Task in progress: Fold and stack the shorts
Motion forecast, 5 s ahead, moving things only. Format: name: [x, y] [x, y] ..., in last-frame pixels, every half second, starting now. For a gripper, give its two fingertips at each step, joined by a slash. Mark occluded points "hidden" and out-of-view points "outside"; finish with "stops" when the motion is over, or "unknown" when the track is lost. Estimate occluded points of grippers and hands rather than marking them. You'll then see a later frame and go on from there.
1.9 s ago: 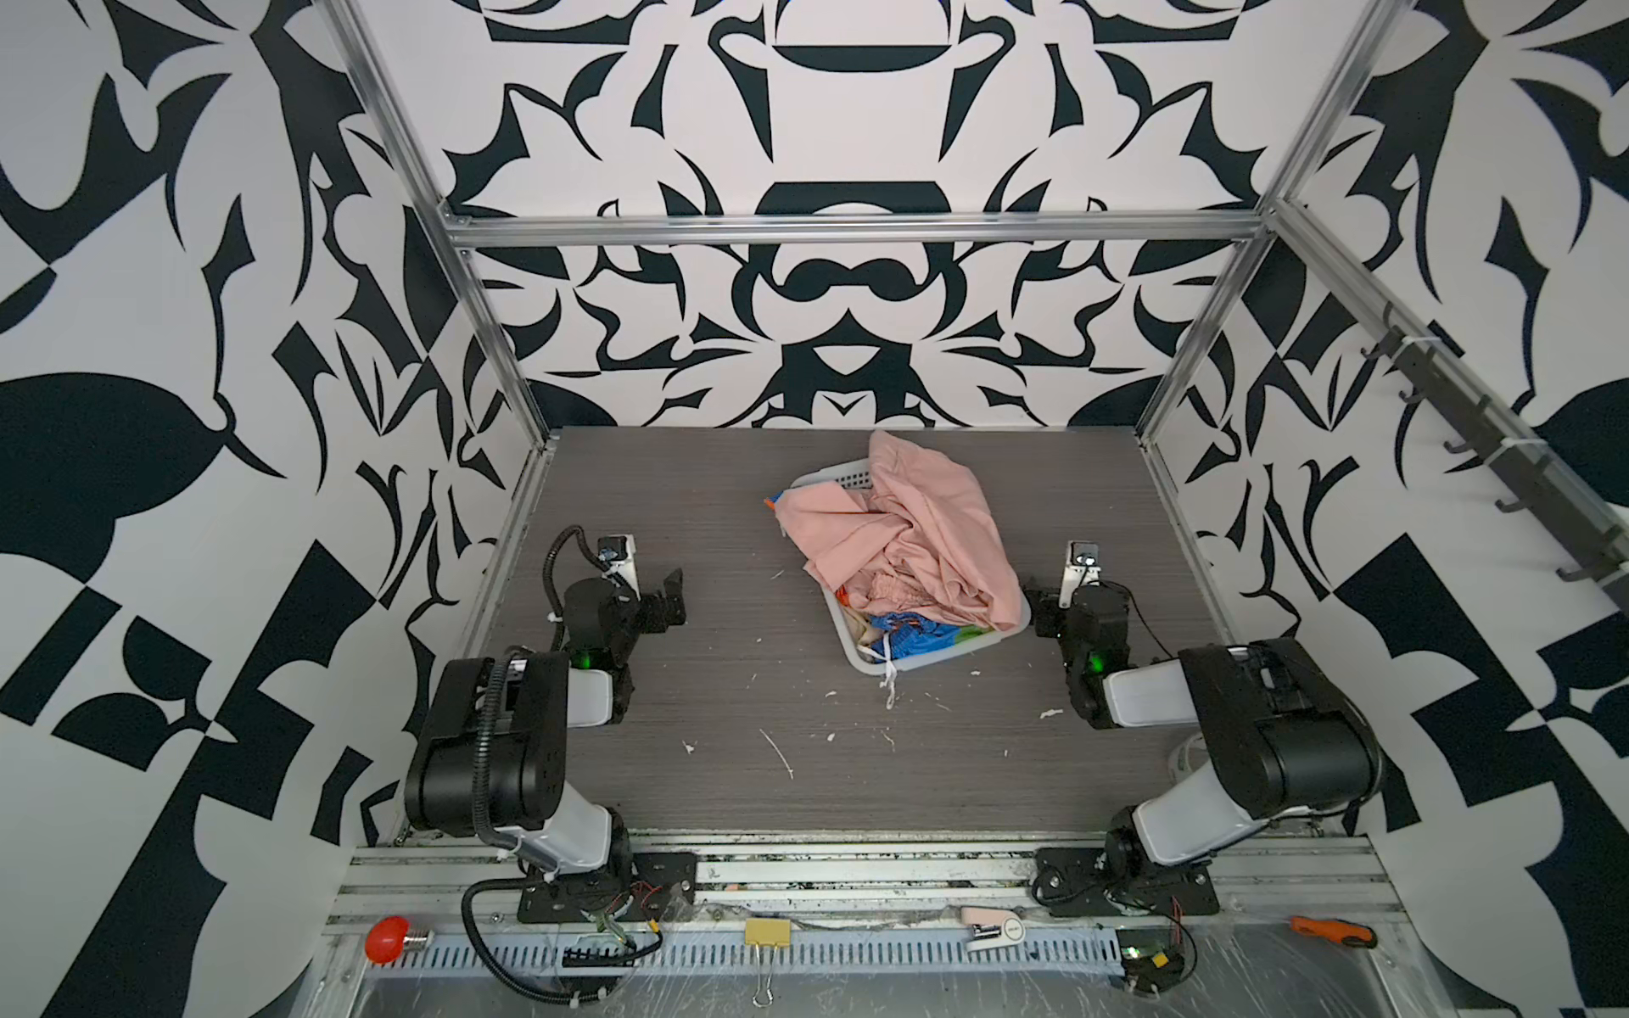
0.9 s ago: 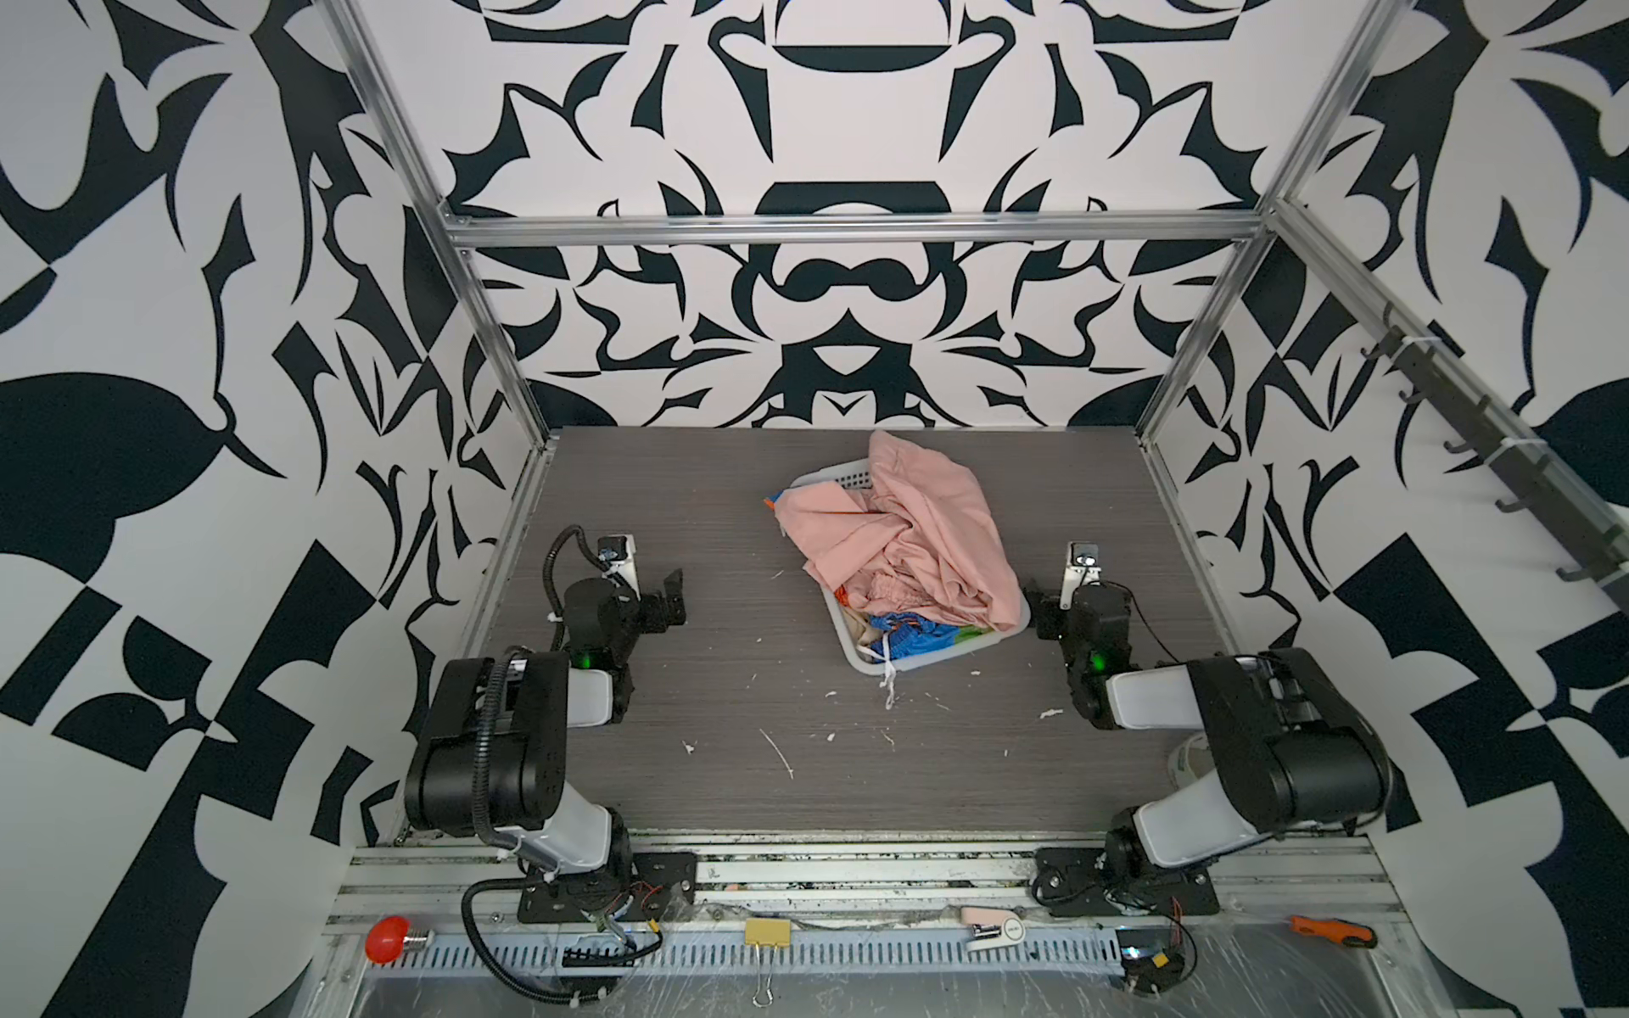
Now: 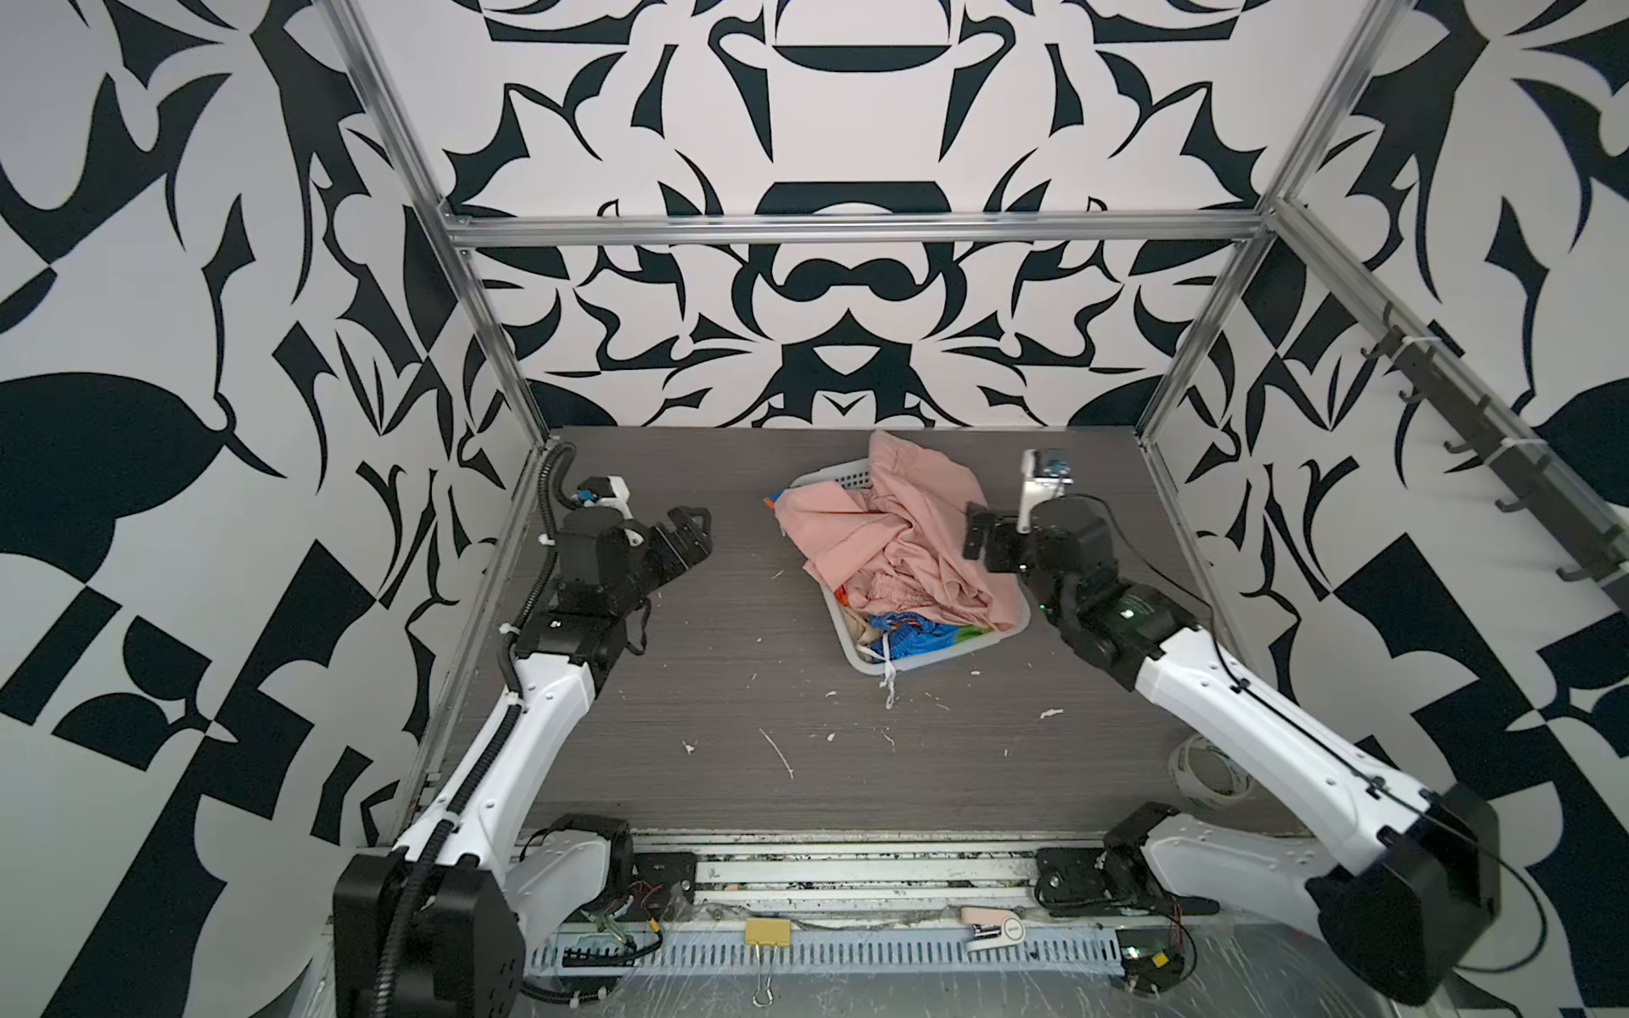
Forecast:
pink shorts: [909, 537] [909, 537] [917, 530] [1004, 510] [1108, 498] [1104, 501] [1094, 503] [1087, 504] [1016, 474] [927, 493] [835, 568]
white plastic basket: [904, 565] [904, 565] [912, 559] [998, 538] [1101, 528] stops
rainbow-coloured shorts: [909, 583] hidden hidden hidden [1100, 545] [1100, 545] [1100, 545] [1100, 545] [1100, 545] [1098, 540] [1095, 532]
robot's left gripper: [658, 544]/[707, 514] [680, 609]/[726, 575] [685, 634]/[731, 600] [756, 585]/[810, 568] [820, 556]/[880, 551] [848, 531]/[912, 537] [905, 484]/[969, 524] [922, 489]/[978, 535] [895, 486]/[958, 522] [701, 479]/[773, 475] [698, 559]/[763, 547]
robot's right gripper: [971, 506]/[1043, 508] [811, 591]/[865, 568] [816, 604]/[847, 590] [915, 555]/[921, 552] [1022, 548]/[1029, 546] [1008, 543]/[1044, 533] [1117, 504]/[1181, 520] [1121, 563]/[1128, 567] [1140, 463]/[1142, 464] [873, 414]/[875, 414] [922, 549]/[959, 553]

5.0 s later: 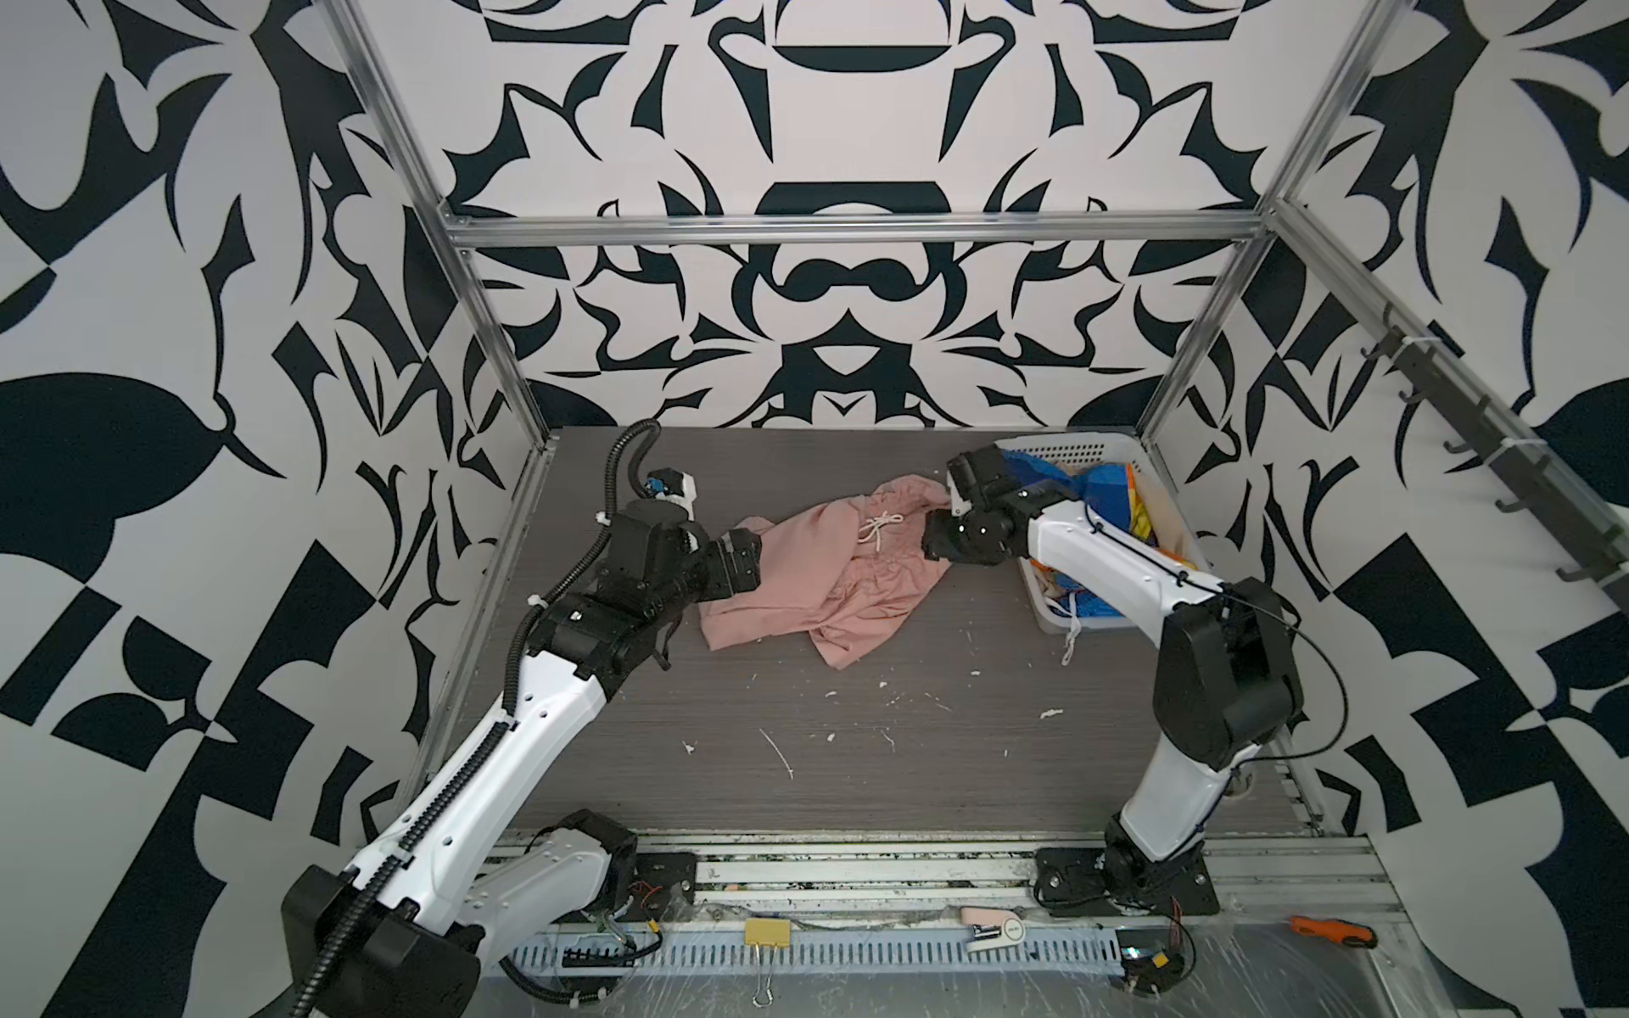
pink shorts: [835, 568] [835, 568] [835, 568] [824, 574] [810, 583] [808, 591] [822, 598] [878, 623] [919, 641] [919, 641] [823, 625]
robot's left gripper: [695, 553]/[761, 542] [759, 631]/[818, 620] [764, 602]/[797, 602] [674, 543]/[676, 542] [649, 591]/[684, 544] [667, 590]/[706, 547] [695, 590]/[739, 553] [740, 557]/[789, 528] [783, 584]/[834, 583] [795, 596]/[808, 597] [686, 546]/[687, 545]
robot's right gripper: [923, 543]/[959, 546] [878, 602]/[925, 604] [865, 619]/[879, 619] [970, 522]/[971, 522] [974, 574]/[1009, 578] [845, 628]/[883, 621] [904, 615]/[905, 615] [1013, 600]/[1027, 597] [970, 595]/[1008, 590] [948, 618]/[986, 614] [947, 622]/[983, 618]

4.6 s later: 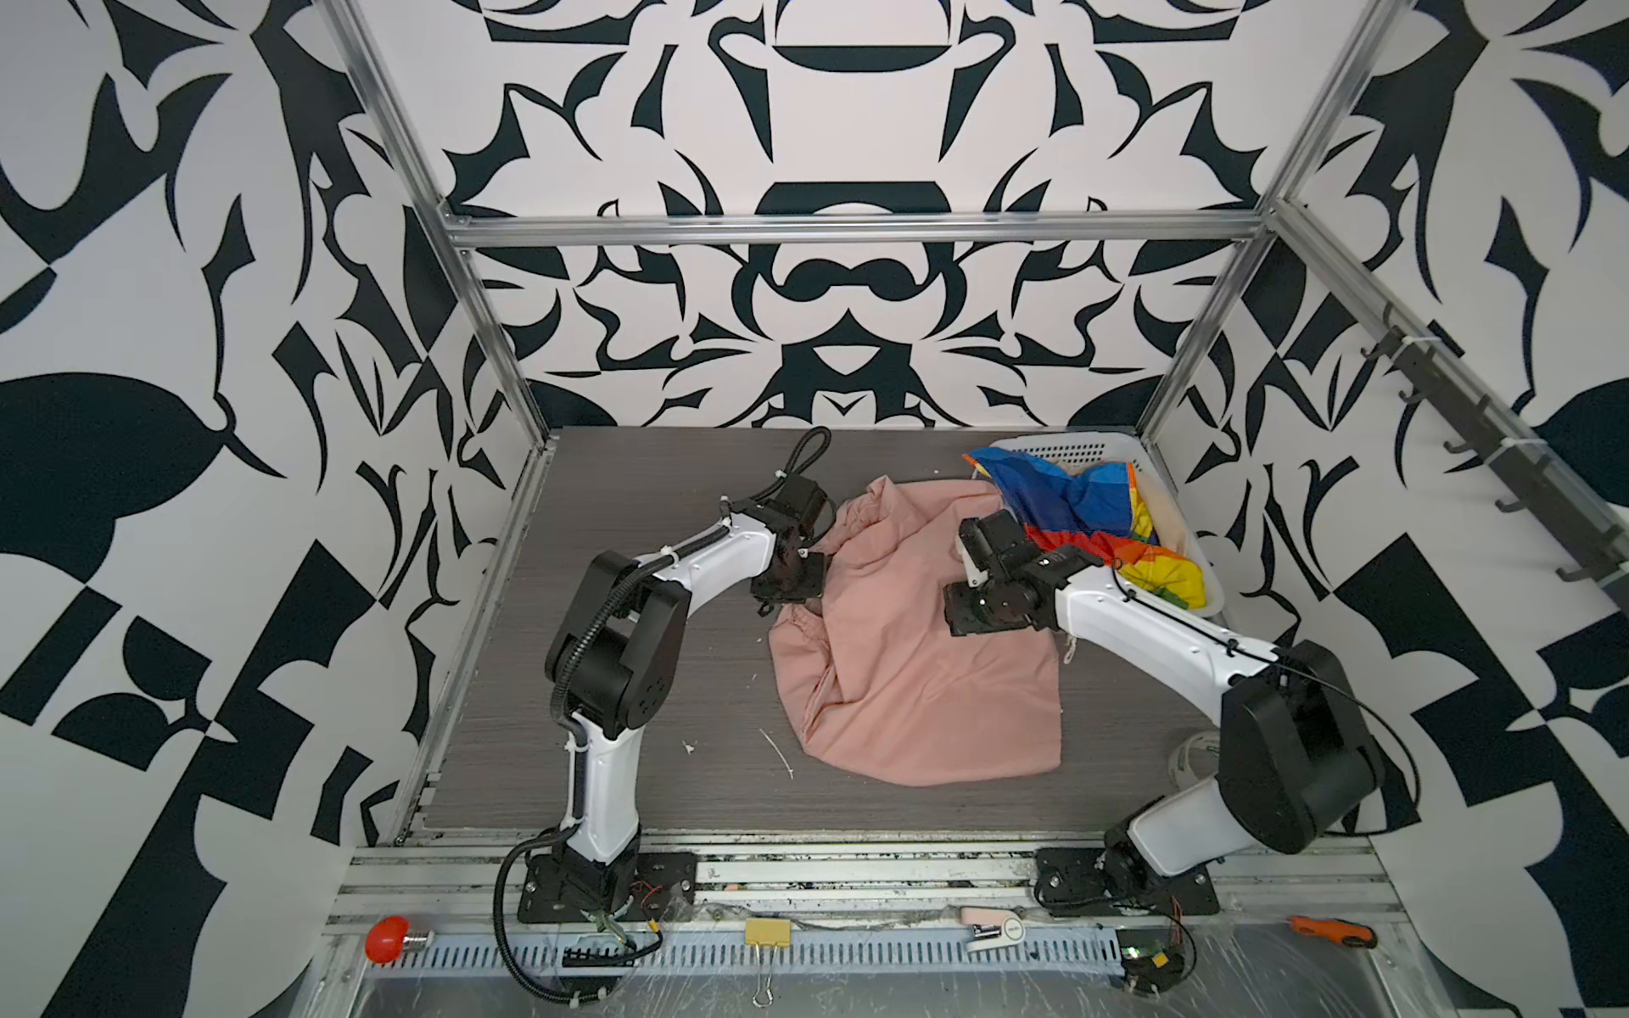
pink shorts: [919, 641] [799, 621] [776, 624] [776, 624] [797, 612] [812, 603] [812, 603] [822, 565] [845, 563] stops
robot's left gripper: [802, 596]/[803, 596] [667, 562]/[668, 561] [631, 580]/[664, 532] [664, 635]/[705, 590] [671, 645]/[716, 610] [707, 653]/[755, 642] [722, 661]/[730, 662] [681, 579]/[685, 578] [643, 623]/[659, 609] [673, 662]/[711, 622] [713, 659]/[730, 645]
robot's right gripper: [946, 617]/[983, 613] [950, 628]/[985, 623] [947, 623]/[986, 619] [898, 644]/[931, 642] [936, 590]/[937, 590] [940, 581]/[941, 582] [950, 580]/[951, 580] [969, 534]/[971, 534] [1002, 503]/[1003, 504] [970, 541]/[999, 547] [982, 597]/[1023, 603]

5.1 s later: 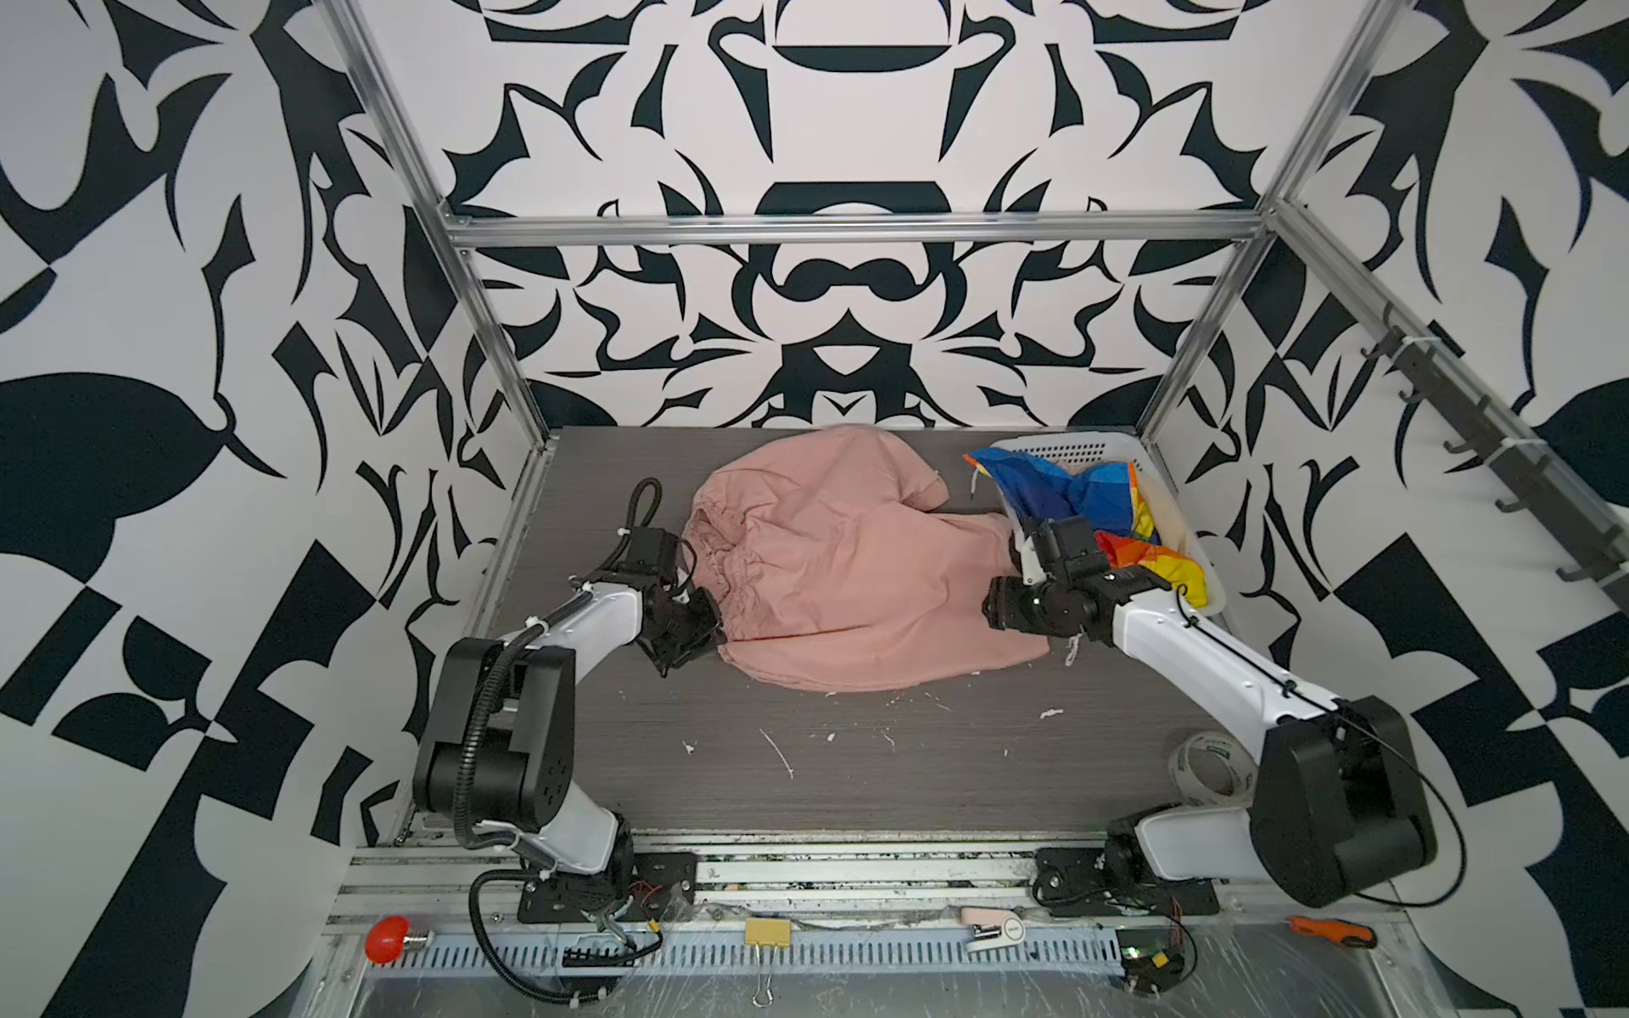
pink shorts: [850, 568] [830, 568] [822, 557] [810, 562] [799, 566] [800, 573] [802, 575] [802, 575] [795, 568] [786, 560] [850, 578]
robot's left gripper: [721, 642]/[723, 640] [681, 601]/[683, 600] [670, 590]/[671, 588] [647, 600]/[649, 598] [654, 624]/[654, 622] [644, 647]/[660, 619] [631, 558]/[666, 521] [643, 528]/[663, 518] [627, 516]/[629, 515] [590, 533]/[591, 531] [671, 506]/[672, 504]
robot's right gripper: [984, 607]/[1025, 613] [985, 656]/[1024, 662] [979, 617]/[981, 617] [991, 585]/[1018, 588] [960, 667]/[993, 669] [994, 653]/[995, 653] [997, 660]/[998, 660] [987, 655]/[988, 655] [999, 632]/[1000, 632] [1015, 643]/[1029, 645] [936, 516]/[984, 520]

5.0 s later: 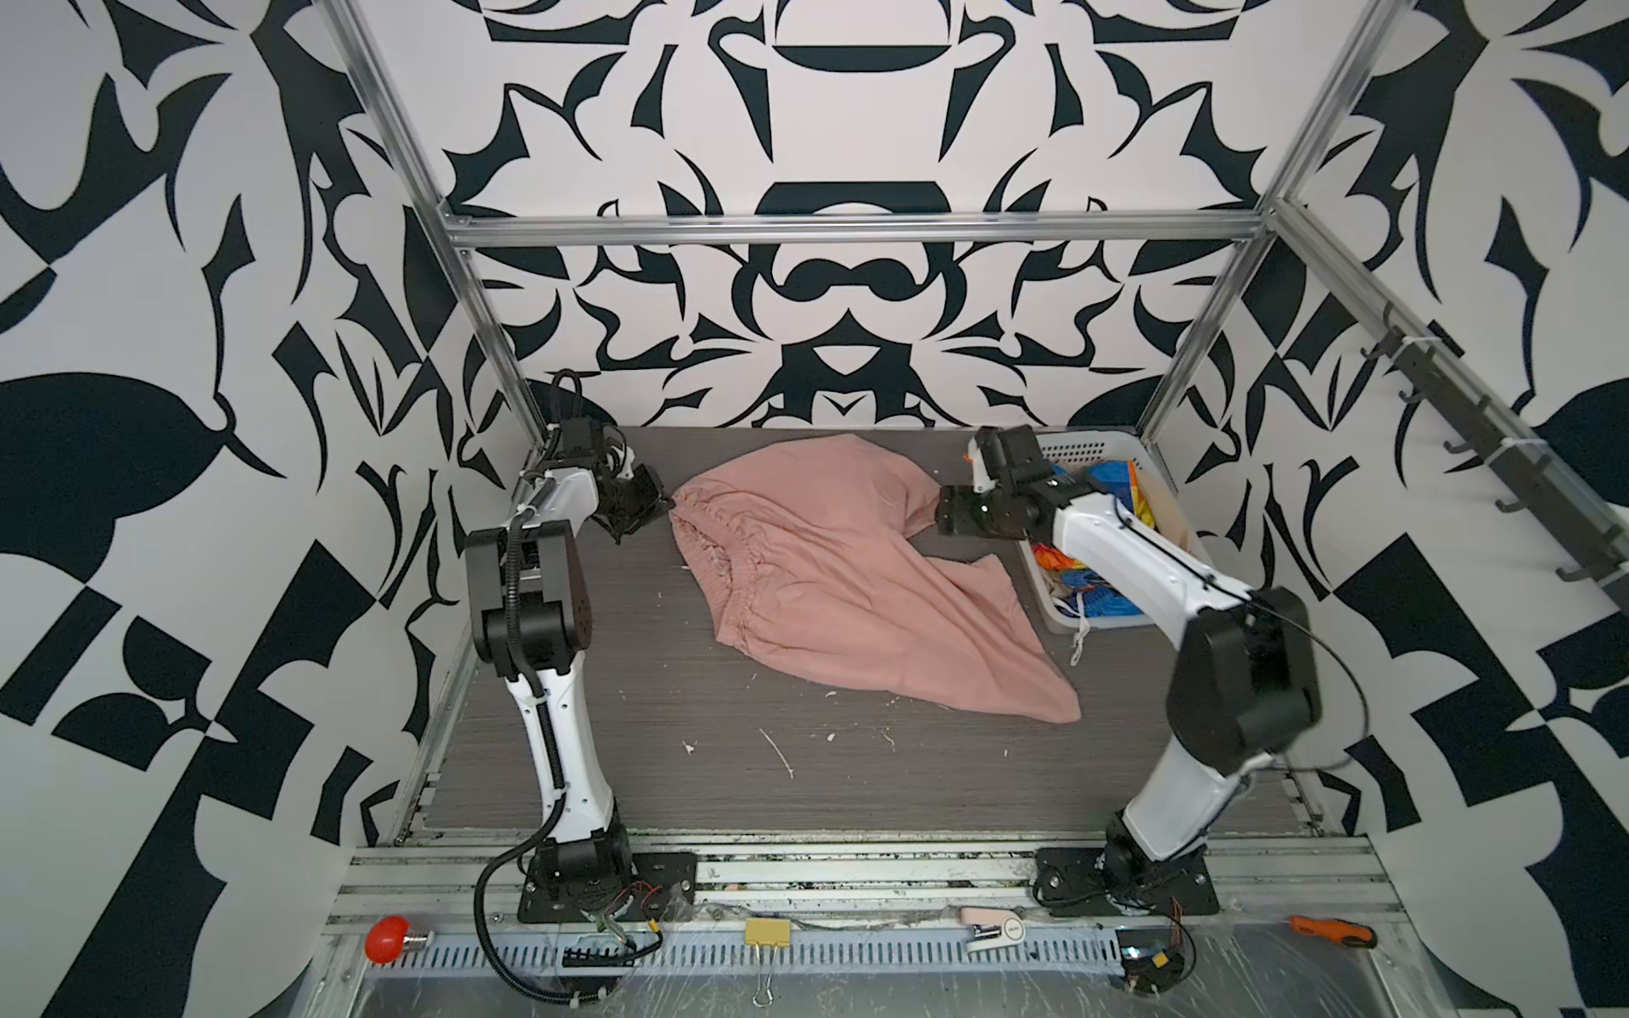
pink shorts: [850, 578] [850, 578] [836, 599] [821, 622] [820, 631] [833, 633] [810, 652] [811, 653] [814, 652] [825, 639] [834, 634]
robot's left gripper: [671, 506]/[672, 504] [674, 508]/[675, 507] [673, 507]/[674, 506] [630, 522]/[632, 521] [641, 531]/[643, 530] stops
robot's right gripper: [936, 516]/[984, 520] [904, 504]/[942, 510] [917, 490]/[918, 490] [935, 679]/[950, 677] [916, 515]/[961, 519] [878, 544]/[879, 545] [827, 656]/[846, 644] [902, 587]/[939, 584] [866, 614]/[888, 615] [888, 556]/[889, 556] [914, 484]/[937, 493]

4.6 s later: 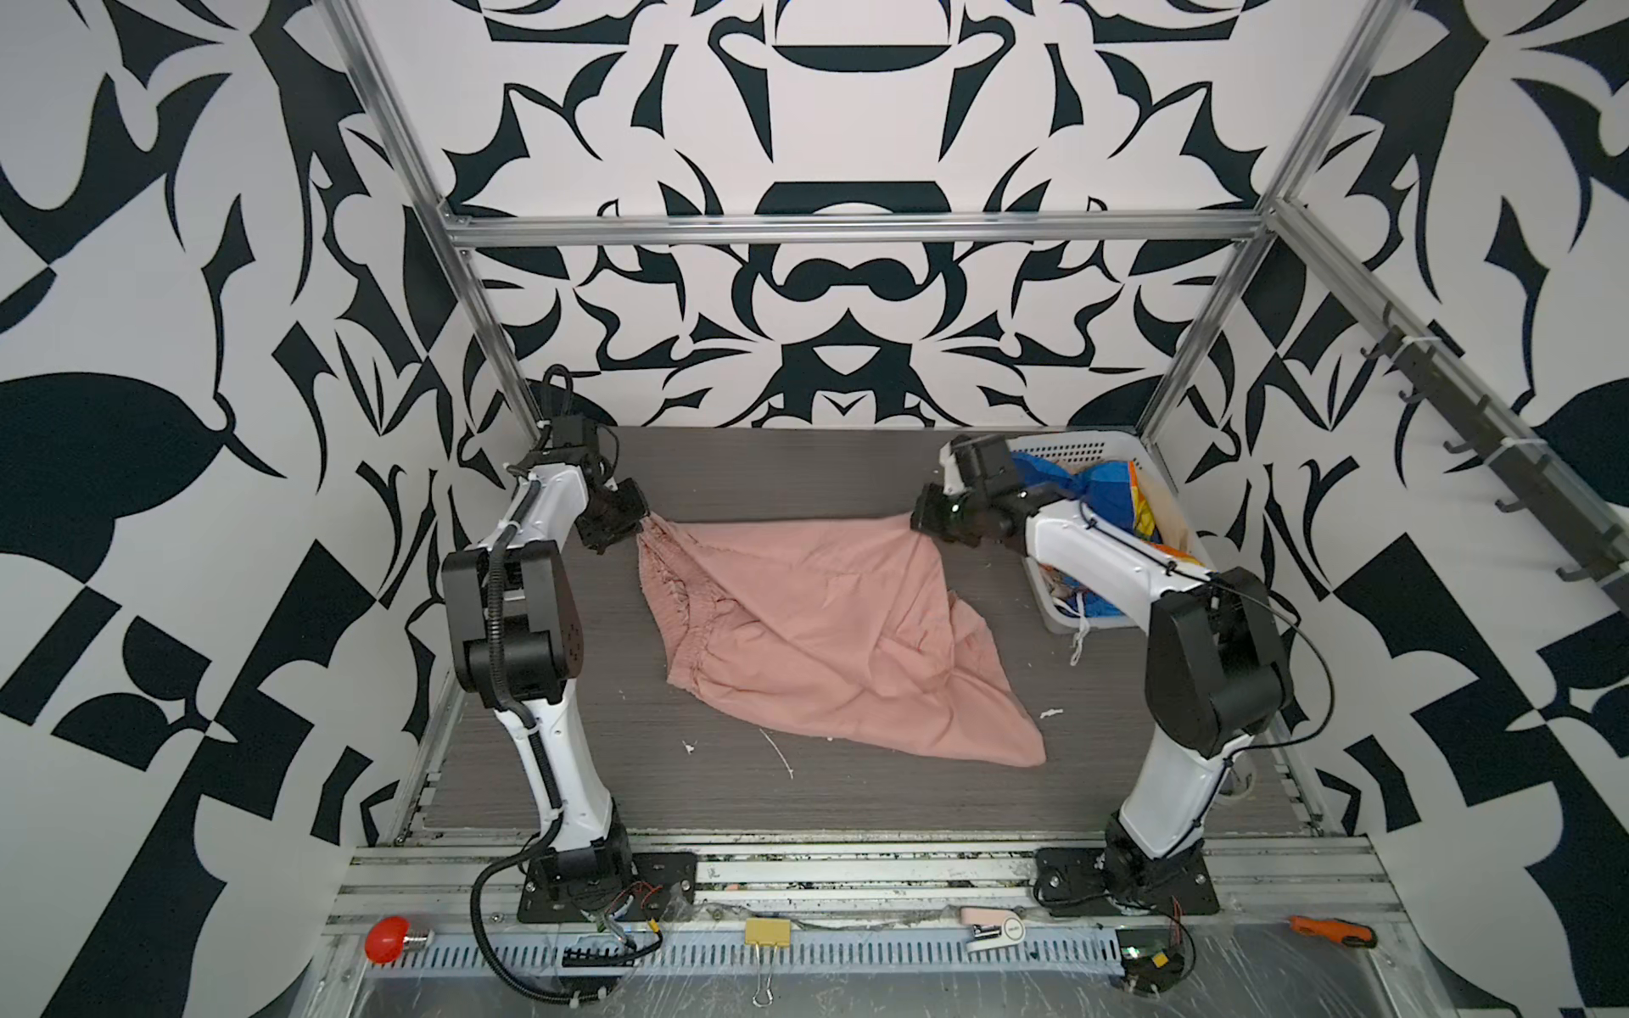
pink shorts: [827, 636] [836, 634] [844, 631] [846, 636] [847, 643] [848, 649] [848, 649] [858, 611] [859, 570] [854, 505] [851, 476]
robot's left gripper: [640, 530]/[642, 529] [642, 530]/[644, 529] [644, 530]/[645, 529] [642, 533]/[644, 532] [641, 534]/[643, 533] [642, 533]/[644, 532] [647, 531]/[648, 530] [647, 506]/[649, 505] [654, 478]/[656, 477] [627, 381]/[629, 381] [618, 382]/[620, 381]
robot's right gripper: [913, 519]/[914, 519] [909, 501]/[935, 510] [912, 589]/[935, 595] [954, 648]/[955, 649] [948, 574]/[977, 580] [907, 552]/[933, 557] [920, 553]/[922, 553] [974, 450]/[975, 450] [1003, 426]/[1004, 426] [1057, 324]/[1058, 325] [1071, 358]/[1071, 359]

